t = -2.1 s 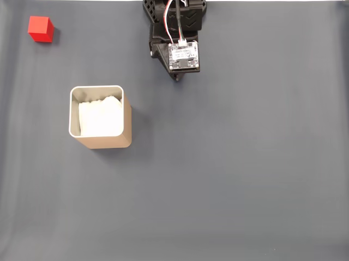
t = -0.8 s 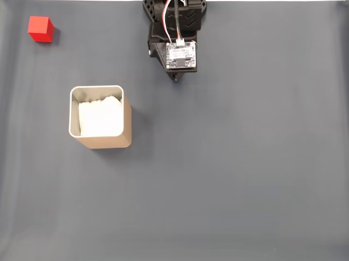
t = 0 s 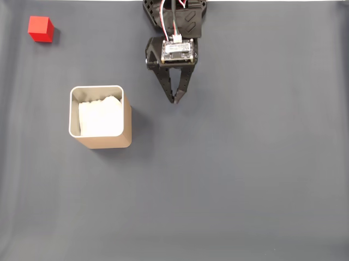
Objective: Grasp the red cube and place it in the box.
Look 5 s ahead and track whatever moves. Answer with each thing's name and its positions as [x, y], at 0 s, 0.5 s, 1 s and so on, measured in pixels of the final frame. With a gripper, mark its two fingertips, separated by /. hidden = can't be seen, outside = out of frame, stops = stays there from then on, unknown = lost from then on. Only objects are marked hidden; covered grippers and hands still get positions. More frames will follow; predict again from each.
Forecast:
black robot gripper: [172, 102]/[176, 103] [170, 107]/[174, 107] [168, 112]/[173, 113] [126, 96]/[131, 98] [85, 79]/[89, 82] [57, 63]/[60, 66] [49, 45]/[51, 49] [42, 27]/[42, 31] [40, 18]/[39, 23] [41, 11]/[38, 24] [40, 5]/[34, 31]

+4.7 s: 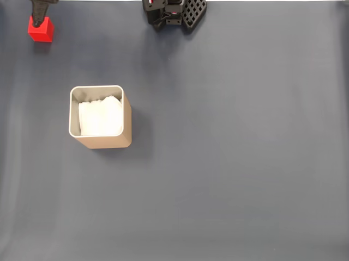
black robot gripper: [41, 7]/[36, 26] [39, 4]/[33, 34] [37, 1]/[30, 30] [42, 4]/[37, 35] [41, 6]/[36, 38] [39, 8]/[33, 41] [36, 11]/[30, 43] [35, 13]/[28, 45] [36, 15]/[28, 48] stops

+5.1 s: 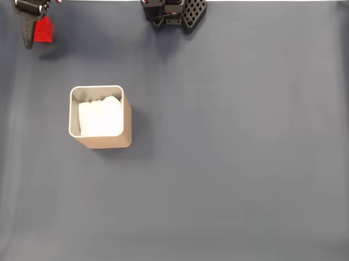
red cube: [41, 29] [41, 29] [41, 29] [42, 25] [45, 28] [42, 30] [31, 29] [27, 34] [41, 47] [71, 66] [97, 84]
black robot gripper: [36, 17]/[29, 48] [41, 20]/[35, 51] [41, 20]/[37, 45] [43, 19]/[41, 39] [45, 22]/[45, 41] [43, 24]/[44, 43] [32, 23]/[33, 44] [29, 29]/[33, 51] [41, 43]/[50, 65] [66, 63]/[84, 81] [88, 81]/[113, 97]

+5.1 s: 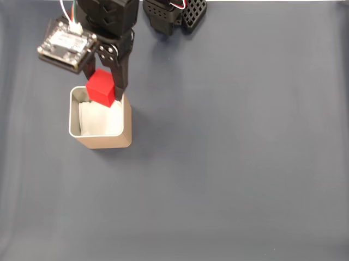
red cube: [102, 88] [102, 99] [91, 95] [89, 96] [87, 101] [98, 118] [100, 122] stops
black robot gripper: [92, 85]/[118, 99] [92, 96]/[117, 110] [83, 91]/[106, 107] [81, 92]/[105, 108] [79, 96]/[102, 114] [78, 97]/[120, 124] [77, 97]/[119, 125] [77, 97]/[113, 124] [88, 106]/[92, 109] [137, 106]/[142, 108] [164, 91]/[168, 93]

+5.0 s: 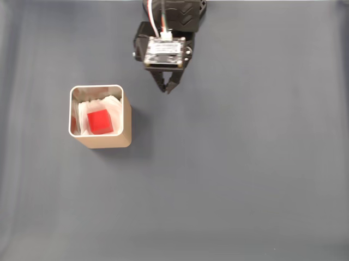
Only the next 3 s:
black robot gripper: [164, 91]/[168, 93] [174, 83]/[178, 84] [176, 82]/[178, 82] stops

